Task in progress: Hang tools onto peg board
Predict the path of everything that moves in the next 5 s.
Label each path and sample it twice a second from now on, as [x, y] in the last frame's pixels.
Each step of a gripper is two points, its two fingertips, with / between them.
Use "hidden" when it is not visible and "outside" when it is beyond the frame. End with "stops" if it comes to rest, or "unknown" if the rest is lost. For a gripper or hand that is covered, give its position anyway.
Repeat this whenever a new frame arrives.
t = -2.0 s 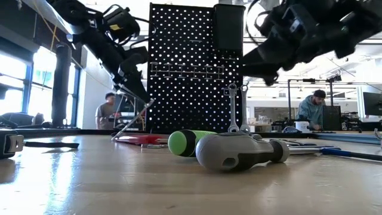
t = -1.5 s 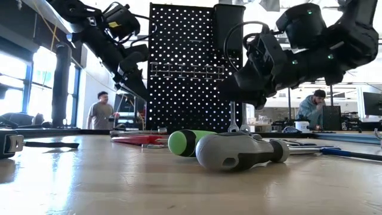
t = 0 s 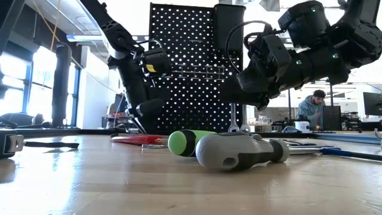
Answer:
large silver combination wrench: [140, 133] [153, 127] [158, 120] [153, 111] [147, 101] [144, 84] [161, 47] [162, 22] [200, 24] [203, 30] [206, 33]
robot's left gripper: [146, 141]/[149, 141] [154, 134]/[154, 135] [165, 115]/[165, 115] [144, 119]/[144, 119] [148, 104]/[148, 104] [141, 88]/[141, 88] [167, 53]/[167, 53] [174, 7]/[174, 7] [210, 16]/[210, 16] [213, 30]/[213, 30] [215, 22]/[215, 22]
robot's right gripper: [220, 89]/[221, 98] [220, 89]/[221, 98] [220, 87]/[220, 96] [219, 83]/[219, 93] [221, 83]/[220, 93] [220, 80]/[220, 91] [227, 74]/[226, 85] [236, 26]/[230, 37] [232, 19]/[231, 33] [220, 8]/[223, 23] [216, 14]/[222, 28]

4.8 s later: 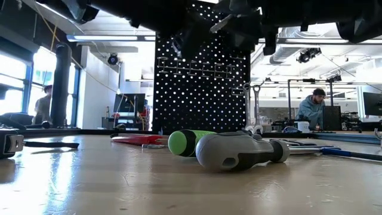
large silver combination wrench: [205, 33] [207, 33] [210, 33] [211, 33] [211, 34] [215, 32] [221, 29] [222, 19] [225, 9] [226, 6] [228, 6]
robot's left gripper: [214, 28]/[214, 28] [219, 24]/[219, 24] [220, 23]/[220, 23] [221, 24]/[223, 26] [221, 26]/[224, 28] [223, 23]/[230, 29] [227, 16]/[235, 16] [232, 25]/[230, 10] [227, 16]/[223, 5] outside outside
robot's right gripper: [216, 9]/[221, 23] [216, 16]/[222, 29] [214, 21]/[216, 24] [214, 22]/[215, 24] [213, 22]/[214, 24] [214, 21]/[215, 23] [221, 12]/[221, 14] outside outside outside outside

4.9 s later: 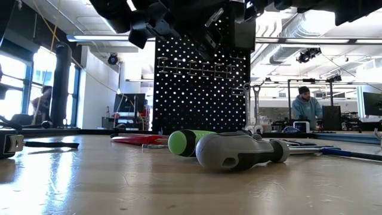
large silver combination wrench: [227, 6] [233, 8] [239, 11] [245, 13] [258, 41] [258, 54] [270, 51] [267, 60] [265, 68] [262, 81] [258, 102]
robot's left gripper: outside outside [241, 7]/[241, 7] [253, 12]/[253, 12] [266, 48]/[266, 48] [267, 59]/[267, 59] [276, 57]/[276, 57] [276, 57]/[276, 57] [273, 65]/[273, 65] [264, 85]/[272, 82] [259, 94]/[266, 92]
robot's right gripper: outside outside [229, 2]/[225, 9] [262, 13]/[258, 19] [278, 43]/[273, 50] [273, 45]/[270, 53] [267, 48]/[265, 53] [265, 51]/[265, 52] [263, 60]/[262, 60] [261, 81]/[261, 81] [261, 82]/[261, 82]

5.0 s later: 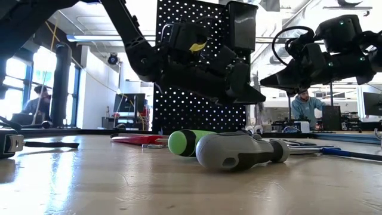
large silver combination wrench: [258, 102] [248, 134] [248, 134] [242, 133] [241, 129] [242, 124] [243, 118] [250, 79] [258, 31] [254, 19] [248, 15]
robot's left gripper: [259, 94]/[266, 92] [262, 92]/[266, 91] [259, 88]/[263, 88] [229, 90]/[230, 91] [216, 105]/[217, 108] [214, 105]/[216, 107] [218, 99]/[222, 100] [218, 64]/[223, 63] [229, 22]/[235, 19] [232, 0]/outside outside
robot's right gripper: [261, 82]/[261, 82] [263, 89]/[263, 89] [270, 99]/[266, 102] [248, 135]/[245, 133] [248, 149]/[246, 148] [247, 145]/[247, 145] [250, 134]/[250, 133] [251, 95]/[251, 95] [254, 39]/[254, 39] [246, 16]/[246, 16] [239, 16]/[239, 16]

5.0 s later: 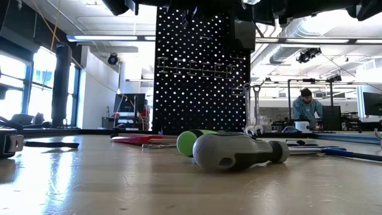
large silver combination wrench: [248, 15] [245, 14] [243, 14] [241, 13] [246, 10] [248, 12] [247, 27] [266, 51] [281, 78] [281, 94] [276, 101]
robot's left gripper: outside [232, 3]/outside [236, 0]/outside outside outside outside [255, 5]/[255, 5] [247, 32]/[250, 27] [252, 22]/[253, 16] stops
robot's right gripper: [239, 16]/[239, 16] [231, 15]/[232, 16] [229, 16]/[230, 16] [230, 18]/[232, 18] [233, 16]/[236, 17] [240, 14]/[240, 18] [237, 36]/[237, 36] [255, 66]/[255, 66] [273, 83]/[273, 83] [273, 98]/[273, 98] [267, 106]/[267, 106]

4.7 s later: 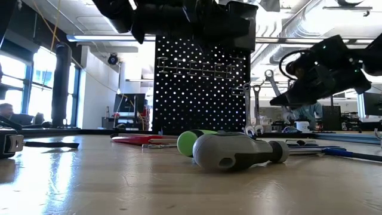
large silver combination wrench: [279, 97] [275, 101] [273, 106] [268, 107] [263, 102] [260, 103] [257, 105] [250, 107] [243, 109] stops
robot's left gripper: [250, 22]/[251, 16] [250, 25]/[251, 19] [250, 24]/[251, 18] [249, 28]/[250, 21] [249, 28]/[250, 22] [250, 27]/[251, 21] [250, 26]/[251, 20] [250, 26]/[251, 19] [250, 26]/[251, 20] [245, 43]/[246, 37] [225, 73]/[223, 68]
robot's right gripper: [271, 102]/[271, 102] [265, 105]/[265, 105] [268, 114]/[268, 114] [263, 114]/[263, 114] [255, 107]/[255, 107] [254, 109]/[254, 109] [247, 107]/[247, 107] [248, 111]/[248, 111] [248, 113]/[248, 115] [251, 112]/[251, 116] [259, 96]/[258, 101]

